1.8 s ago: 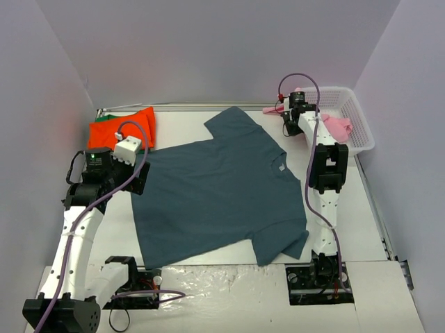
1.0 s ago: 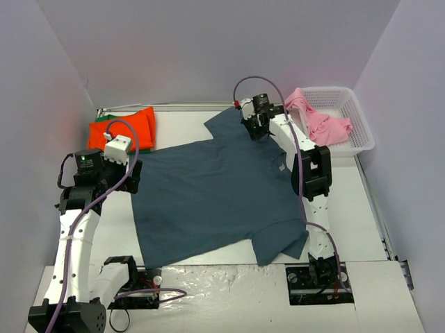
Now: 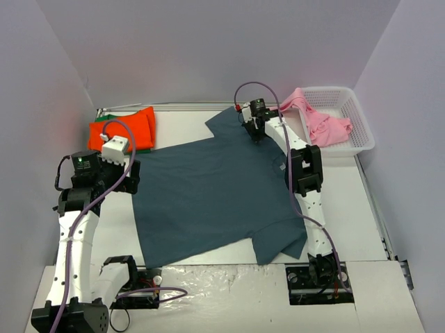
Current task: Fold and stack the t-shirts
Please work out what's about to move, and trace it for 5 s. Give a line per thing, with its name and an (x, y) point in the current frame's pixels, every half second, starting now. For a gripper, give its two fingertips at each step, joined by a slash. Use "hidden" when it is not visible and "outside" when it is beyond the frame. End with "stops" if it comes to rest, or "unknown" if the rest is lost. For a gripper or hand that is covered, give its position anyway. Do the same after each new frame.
dark teal t-shirt: (222, 189) (226, 188) (231, 186) (239, 186) (243, 187) stops
pink t-shirt: (320, 121) (320, 121) (320, 121) (321, 121) (322, 123) (319, 126) (315, 129) (318, 127) (323, 121) stops
white plastic basket: (334, 121) (334, 121) (334, 121) (336, 122) (337, 124) (335, 126) (330, 129) (333, 127) (338, 122) stops
left gripper: (135, 194)/(139, 162) (134, 194)/(138, 162) (133, 194)/(137, 162) (133, 195)/(136, 162) (134, 192)/(137, 159) (141, 184)/(146, 152) (154, 175)/(162, 144) (156, 177)/(166, 147) (155, 182)/(165, 151) (153, 183)/(162, 152) (152, 184)/(161, 153)
right gripper: (257, 143)/(254, 142) (270, 139)/(268, 137) (282, 136)/(279, 135) (291, 138)/(288, 137) (297, 142)/(294, 141) (296, 145)/(293, 144) (292, 147)/(289, 145) (295, 145)/(292, 144) (298, 137)/(292, 131) (290, 139)/(282, 122) (285, 145)/(276, 121)

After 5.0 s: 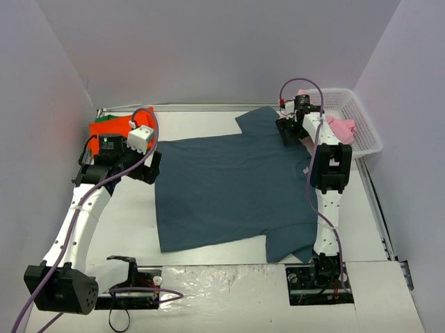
dark teal t-shirt: (243, 187) (243, 187) (243, 187) (243, 187) (243, 187) (243, 187) (243, 187) (243, 186) (241, 183) (240, 177) (239, 168)
left gripper: (152, 184)/(161, 153) (151, 184)/(159, 152) (150, 183)/(157, 151) (149, 184)/(156, 152) (154, 175)/(162, 165) (165, 173)/(168, 171) (167, 172)/(169, 171) (168, 170)/(170, 169) (168, 164)/(171, 163) (169, 155)/(172, 154) (170, 142)/(173, 140)
right gripper: (285, 145)/(276, 121) (282, 146)/(277, 121) (277, 141)/(274, 115) (279, 153)/(277, 124) (286, 162)/(280, 134) (282, 166)/(273, 141) (281, 168)/(271, 145) (280, 170)/(274, 160) (282, 171)/(279, 169) (279, 163)/(276, 161) (276, 149)/(273, 147)

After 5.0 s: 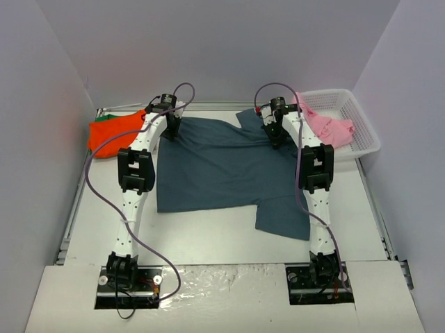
left gripper: (170, 141)/(173, 139) (171, 132)/(174, 130) (173, 130)/(178, 124) (163, 142)/(178, 116) (153, 218)/(176, 201) (158, 219)/(181, 202) (161, 222)/(185, 207) (162, 221)/(182, 208) (162, 216)/(165, 214) (157, 211)/(160, 209) (154, 193)/(157, 192)
right gripper: (276, 148)/(273, 146) (275, 144)/(272, 142) (274, 144)/(270, 139) (275, 153)/(264, 129) (291, 184)/(283, 156) (292, 185)/(286, 157) (293, 187)/(287, 159) (293, 188)/(287, 160) (293, 187)/(287, 160) (302, 187)/(291, 163) (311, 202)/(293, 183)

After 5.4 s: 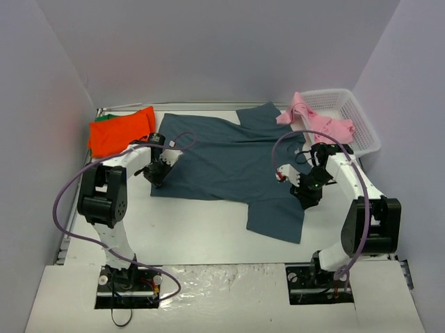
left gripper: (156, 187)/(159, 186) (155, 187)/(158, 186) (154, 183)/(157, 182) (152, 174)/(154, 172) (150, 168)/(153, 167) (148, 167)/(151, 165) (147, 169)/(149, 168) (146, 172)/(149, 171) stops
right gripper: (306, 209)/(292, 191) (295, 202)/(281, 183) (287, 196)/(275, 180) (283, 189)/(279, 184) (280, 180)/(277, 177) (284, 187)/(274, 176) (288, 206)/(270, 190) (286, 223)/(264, 211) (282, 229)/(258, 221) (280, 229)/(254, 221) (280, 229)/(254, 221)

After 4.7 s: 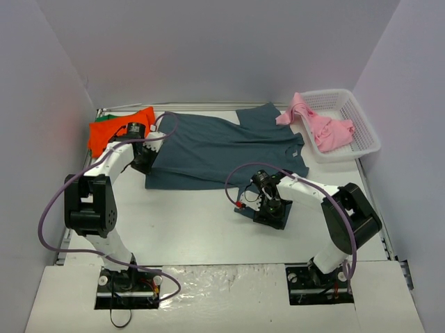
left gripper: (146, 174)/(149, 173) (146, 174)/(149, 173) (146, 174)/(149, 173) (146, 174)/(149, 173) (146, 174)/(149, 173) (146, 175)/(149, 173) (145, 175)/(148, 173) (140, 182)/(143, 181) (138, 191)/(141, 190) (136, 200)/(139, 198) (134, 209)/(137, 207)
right gripper: (280, 229)/(254, 221) (280, 230)/(254, 221) (279, 231)/(253, 221) (279, 232)/(253, 223) (279, 231)/(252, 223) (278, 229)/(254, 224) (280, 228)/(274, 226) (286, 212)/(282, 211) (289, 201)/(285, 199) (291, 190)/(287, 188) (293, 179)/(290, 177)

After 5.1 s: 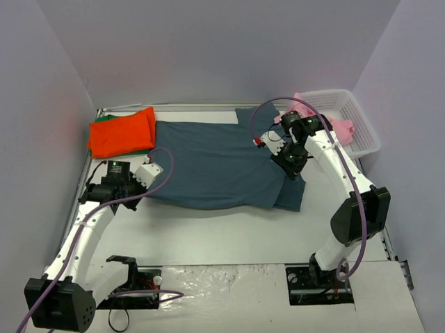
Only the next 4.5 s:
left gripper: (133, 210)/(136, 208) (134, 205)/(137, 202) (136, 202)/(139, 200) (136, 202)/(139, 200) (136, 202)/(139, 200) (136, 202)/(139, 200) (136, 201)/(139, 199) stops
right gripper: (293, 178)/(290, 176) (290, 165)/(286, 163) (287, 164)/(284, 162) (284, 163)/(281, 161) (283, 162)/(280, 160) (282, 162)/(279, 160) (280, 162)/(277, 160) (278, 162)/(274, 160) (277, 161)/(274, 159) (274, 156)/(271, 154)

